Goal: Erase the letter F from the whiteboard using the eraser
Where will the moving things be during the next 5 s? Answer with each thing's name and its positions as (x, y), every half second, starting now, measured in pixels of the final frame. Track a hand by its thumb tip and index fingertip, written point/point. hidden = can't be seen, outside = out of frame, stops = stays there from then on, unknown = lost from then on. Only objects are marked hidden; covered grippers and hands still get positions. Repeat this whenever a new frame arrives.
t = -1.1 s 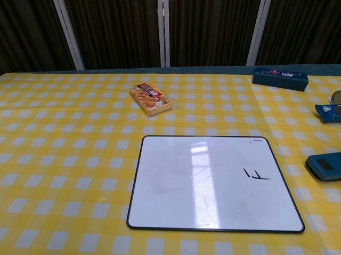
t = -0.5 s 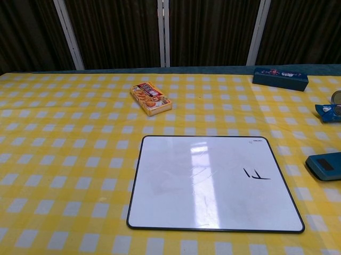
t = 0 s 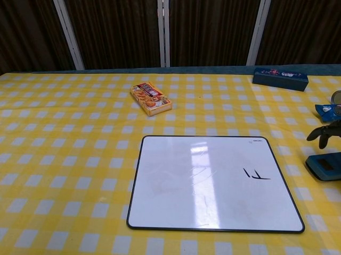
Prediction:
blue whiteboard eraser: (337, 166) (337, 166) (312, 158) (257, 155) (262, 163) (271, 180) (267, 171) (263, 162) (266, 185) (265, 186) (262, 164)
right robot hand: (340, 177)/(308, 140) (338, 181)/(307, 151) (308, 171)/(285, 148) (256, 169)/(233, 150) (262, 177)/(239, 158) (274, 196)/(246, 175) (267, 185)/(242, 166) (261, 175)/(238, 156) (269, 200)/(241, 180) (263, 200)/(238, 179) (251, 175)/(236, 153)

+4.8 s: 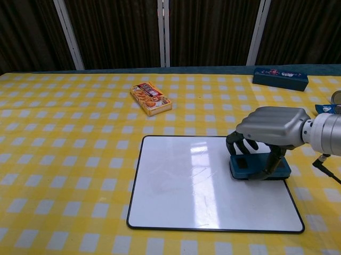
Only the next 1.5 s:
blue whiteboard eraser: (260, 166) (269, 166) (289, 178) (310, 156)
right robot hand: (249, 177)/(233, 156) (258, 177)/(242, 155) (280, 192)/(259, 168) (299, 167)/(280, 145)

